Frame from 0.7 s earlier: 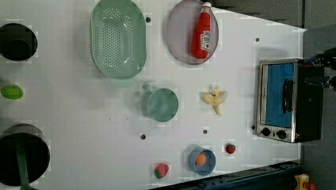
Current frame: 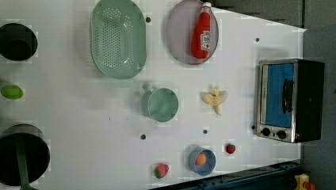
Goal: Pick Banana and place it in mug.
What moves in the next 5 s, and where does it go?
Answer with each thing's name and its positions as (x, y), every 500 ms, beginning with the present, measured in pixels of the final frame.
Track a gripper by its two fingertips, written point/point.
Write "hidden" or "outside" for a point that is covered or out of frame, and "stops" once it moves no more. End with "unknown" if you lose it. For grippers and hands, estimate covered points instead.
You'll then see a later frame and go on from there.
peeled toy banana: (215, 100) (215, 100) (215, 100) (215, 100) (216, 98) (222, 102) (245, 105) (284, 92) (250, 100) (195, 112) (174, 111)
black two-finger gripper: outside (237, 96)/(250, 113) (229, 93)/(240, 110) (215, 92)/(226, 110) (208, 95)/(216, 108) (215, 100)/(222, 109) (238, 105)/(245, 113) (277, 92)/(283, 104) (243, 101)/(251, 112) (188, 112)/(198, 123) (169, 110)/(176, 121)

